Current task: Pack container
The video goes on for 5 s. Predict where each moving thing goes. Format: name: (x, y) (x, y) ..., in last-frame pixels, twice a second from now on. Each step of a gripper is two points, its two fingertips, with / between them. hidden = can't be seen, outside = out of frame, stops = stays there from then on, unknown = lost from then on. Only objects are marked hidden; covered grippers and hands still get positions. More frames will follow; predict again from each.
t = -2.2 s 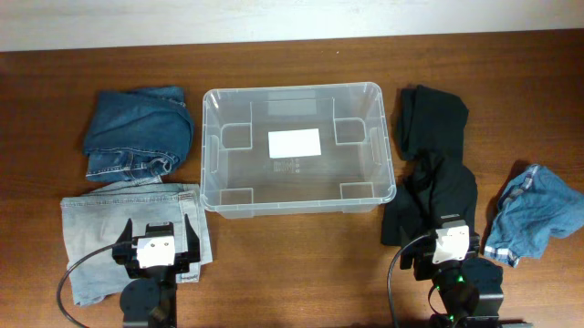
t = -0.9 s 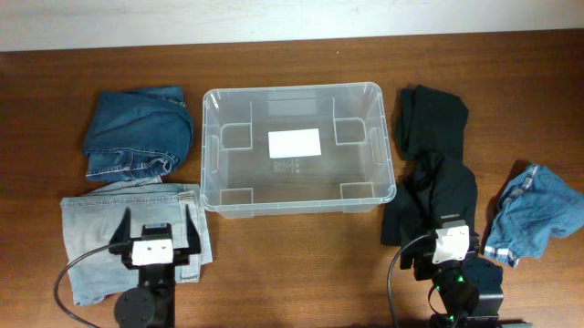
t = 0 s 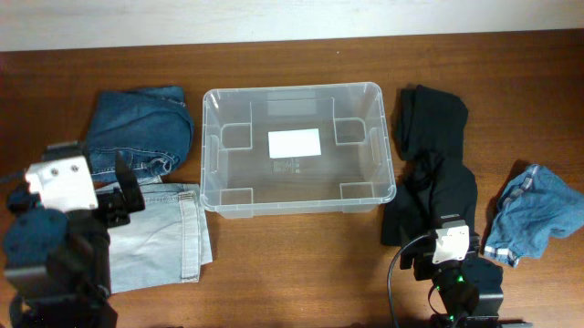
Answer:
light blue folded jeans: (135, 238) (135, 238) (135, 238) (135, 238) (139, 237) (113, 222) (123, 160) (172, 94) (226, 107) (280, 120) (311, 136)
left gripper: (50, 155)/(119, 153) (108, 157)/(121, 187) (101, 185)/(110, 204) (94, 213)/(99, 222) (95, 229)/(97, 234) (69, 204)/(72, 210) (88, 135)/(89, 141) (151, 69)/(151, 77) (218, 81)/(218, 90) (285, 93)/(285, 103) (314, 110)/(314, 121)

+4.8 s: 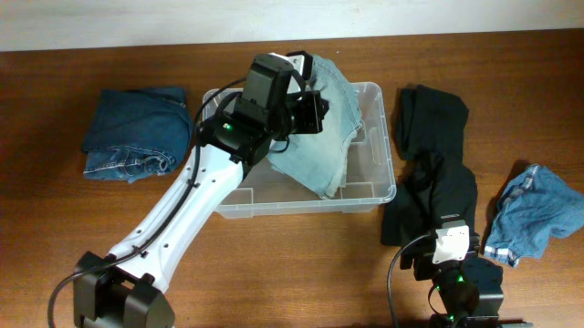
light blue folded jeans: (312, 128) (308, 147) (303, 150) (303, 150) (303, 151) (302, 154) stops
dark blue folded jeans: (138, 133) (138, 133) (138, 133) (138, 133) (138, 133) (138, 133) (138, 133) (138, 133) (142, 133) (157, 128) (184, 100)
left gripper: (325, 100)/(325, 111) (297, 126)/(297, 137) (250, 108)/(253, 128) (286, 111)/(290, 127) (297, 111)/(301, 125) (205, 102)/(211, 118) (114, 93)/(120, 112) (91, 134)/(100, 145) (111, 138)/(112, 144) (122, 137)/(123, 142) (152, 96)/(153, 102)

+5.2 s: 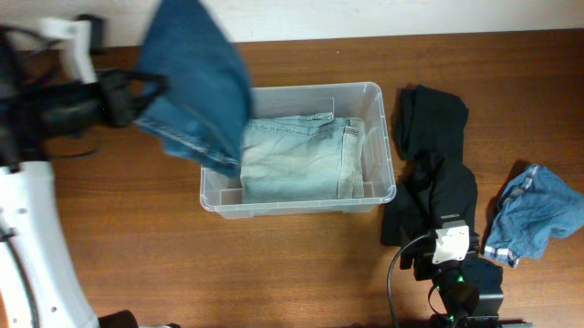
light blue folded jeans: (301, 159) (301, 159) (290, 159) (272, 160) (258, 157) (258, 157) (257, 161) stops
dark blue folded jeans: (194, 89) (293, 122) (311, 142) (274, 155) (247, 149) (240, 152) (237, 158) stops
clear plastic bin: (297, 149) (297, 149) (284, 149) (263, 150) (247, 147) (246, 147) (244, 151) (242, 156) stops
left gripper: (164, 80)/(165, 87) (293, 98)/(294, 108) (320, 116)/(319, 126) (279, 132)/(276, 142) (245, 117)/(238, 127) (258, 129)/(250, 140) (270, 148)/(259, 162) (278, 168)/(266, 185) (274, 147)/(256, 169) (269, 152)/(252, 175) (250, 169)/(239, 192)

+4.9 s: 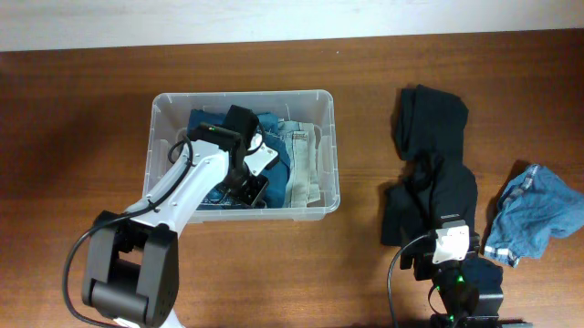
small black folded garment: (431, 123) (431, 123) (431, 123) (431, 123) (431, 123) (431, 123) (431, 123) (430, 123) (425, 120) (420, 118) (415, 112)
left gripper: (266, 184)/(254, 204) (203, 129)/(199, 157) (140, 73)/(144, 110) (119, 59)/(126, 98) (113, 59)/(121, 99) (107, 60)/(116, 99) stops
right gripper: (403, 228)/(462, 213) (403, 228)/(462, 213) (403, 228)/(462, 213) (400, 214)/(455, 198) (394, 194)/(445, 178) (389, 175)/(435, 158) (423, 156)/(452, 137) (462, 139)/(473, 119) (452, 138)/(460, 123) (443, 136)/(447, 126) (433, 124)/(435, 118)

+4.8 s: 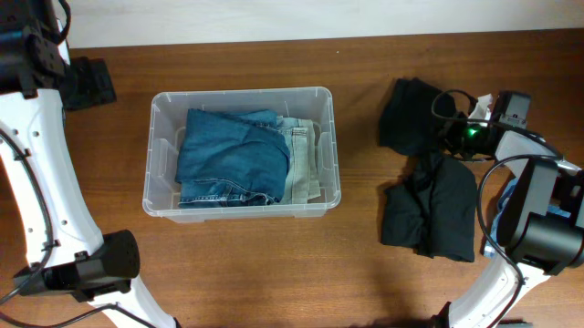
small black folded garment: (417, 117) (412, 104) (297, 129) (205, 149) (196, 146) (188, 143) (195, 151) (214, 165) stops
large black garment with red tag: (432, 208) (432, 208) (432, 208) (432, 208) (432, 208) (432, 208) (432, 208) (432, 208) (432, 208) (432, 208) (416, 203)
right gripper: (436, 135)/(438, 128) (427, 104)/(428, 97) (317, 128)/(317, 121) (225, 147)/(225, 140) (212, 147)/(212, 140) (198, 146)/(198, 140) (217, 153)/(218, 142) (257, 166)/(259, 146) (388, 132)/(384, 116) (484, 189)/(475, 176) (437, 191)/(437, 185)

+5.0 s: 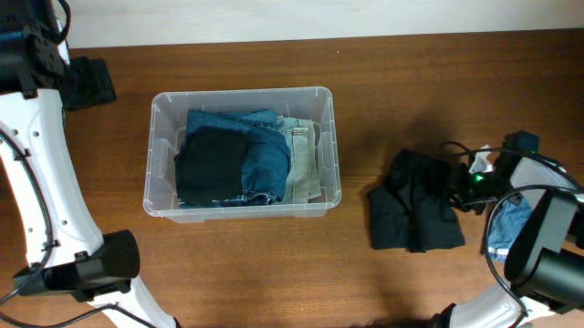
large black garment with red tag: (416, 203) (354, 142) (258, 95) (227, 102) (196, 110) (208, 122) (231, 135) (255, 149) (259, 151) stops
small blue denim garment: (533, 212) (533, 212) (533, 212) (533, 212) (533, 212) (533, 212) (533, 212) (533, 212) (533, 212) (531, 212) (516, 173)
right gripper: (437, 191)/(437, 185) (369, 136)/(368, 130) (276, 96)/(276, 89) (245, 99)/(244, 93) (214, 102)/(213, 97) (247, 106)/(245, 97) (296, 110)/(292, 97) (344, 113)/(339, 97) (523, 163)/(516, 129) (550, 194)/(549, 177) (527, 164)/(527, 156)

